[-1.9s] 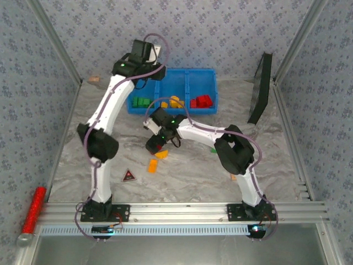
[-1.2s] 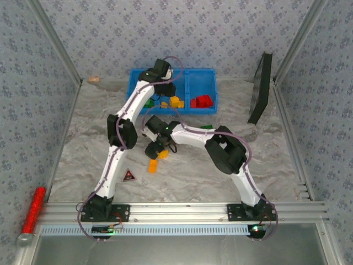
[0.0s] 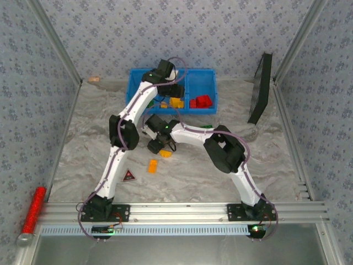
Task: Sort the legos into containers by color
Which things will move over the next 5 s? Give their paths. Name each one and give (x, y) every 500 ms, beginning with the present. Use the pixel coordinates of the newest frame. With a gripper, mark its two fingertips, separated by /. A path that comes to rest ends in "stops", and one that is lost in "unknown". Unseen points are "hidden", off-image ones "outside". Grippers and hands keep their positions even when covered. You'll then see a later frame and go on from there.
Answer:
red brick: hidden hidden hidden (192, 103) hidden hidden hidden (198, 98) stops
robot's left gripper: (170, 94)/(181, 94) (167, 76)/(180, 77) (156, 82)/(170, 84) (151, 110)/(166, 116) (183, 140)/(197, 147) (204, 143)/(219, 149) (210, 144)/(224, 150) (209, 148)/(222, 154) (209, 147)/(216, 150) (199, 143)/(204, 145) (163, 97)/(169, 98)
robot's right gripper: (154, 148)/(161, 140) (159, 143)/(167, 135) (182, 116)/(191, 111) (192, 96)/(203, 93) (194, 98)/(203, 95) (195, 101)/(205, 97) (195, 98)/(208, 93) (195, 91)/(209, 85) (198, 90)/(214, 85) (211, 95)/(229, 89) (206, 127)/(223, 118)

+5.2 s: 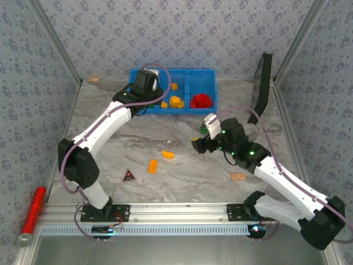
curved orange brick: (168, 155) (168, 155) (168, 155) (168, 155) (168, 155) hidden (176, 116) (172, 100) hidden hidden hidden
robot's left gripper: (153, 92)/(158, 93) (142, 92)/(147, 91) (140, 98)/(145, 97) (138, 99)/(149, 98) (135, 84)/(147, 82) (134, 94)/(145, 92) (119, 101)/(134, 100) (96, 116)/(119, 114) (95, 121)/(118, 120) (116, 126)/(135, 127) (159, 126)/(173, 137)
robot's right gripper: (193, 139)/(208, 128) (174, 157)/(186, 144) (163, 158)/(174, 144) (164, 164)/(173, 149) (167, 164)/(175, 151) (165, 158)/(169, 150) (173, 142)/(176, 139) (169, 94)/(172, 91) (167, 87)/(170, 84) (167, 93)/(172, 88) (165, 81)/(172, 72)

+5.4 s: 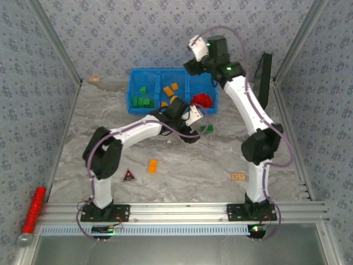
long green brick: (206, 129) (207, 129) (206, 130) (197, 129) (187, 128) hidden hidden hidden hidden (143, 99) (143, 99)
long orange brick: (153, 166) (153, 166) (153, 166) (153, 166) (153, 166) (153, 166) (153, 166) (154, 166) (155, 166) (156, 166) (164, 161)
robot's left gripper: (188, 123)/(197, 136) (201, 122)/(209, 135) (206, 128)/(211, 137) (206, 135)/(208, 139) (187, 140)/(191, 144) (155, 102)/(160, 104) (143, 95)/(149, 95) (144, 98)/(149, 98) (138, 102)/(147, 102) (135, 88)/(145, 88) (124, 86)/(136, 86)
robot's right gripper: (187, 63)/(199, 54) (219, 85)/(237, 80) (226, 81)/(247, 77) (228, 82)/(251, 79) (227, 100)/(248, 98) (202, 131)/(220, 134) (171, 146)/(189, 147) (148, 155)/(166, 152) (147, 162)/(164, 159) (152, 165)/(164, 163) (162, 162)/(167, 160)

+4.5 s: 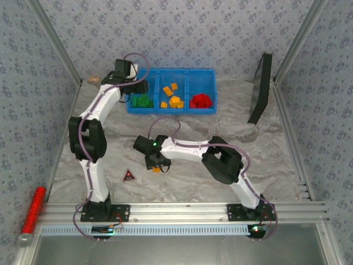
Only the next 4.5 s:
long orange brick: (156, 166) (164, 161) hidden hidden hidden hidden hidden hidden (181, 92) (181, 92)
robot's left gripper: (135, 88)/(145, 87) (124, 86)/(135, 86) (119, 113)/(132, 114) (121, 135)/(134, 140) (126, 140)/(138, 145) (130, 139)/(142, 144) (125, 129)/(142, 135) (99, 118)/(121, 118) (90, 141)/(110, 138) (98, 131)/(117, 128)
robot's right gripper: (152, 165)/(164, 163) (162, 162)/(168, 160) (172, 119)/(178, 116) (167, 97)/(171, 94) (176, 94)/(180, 91) (171, 94)/(179, 88) (167, 85)/(182, 76) (194, 93)/(214, 84) (231, 135)/(251, 133) (232, 131)/(251, 131)

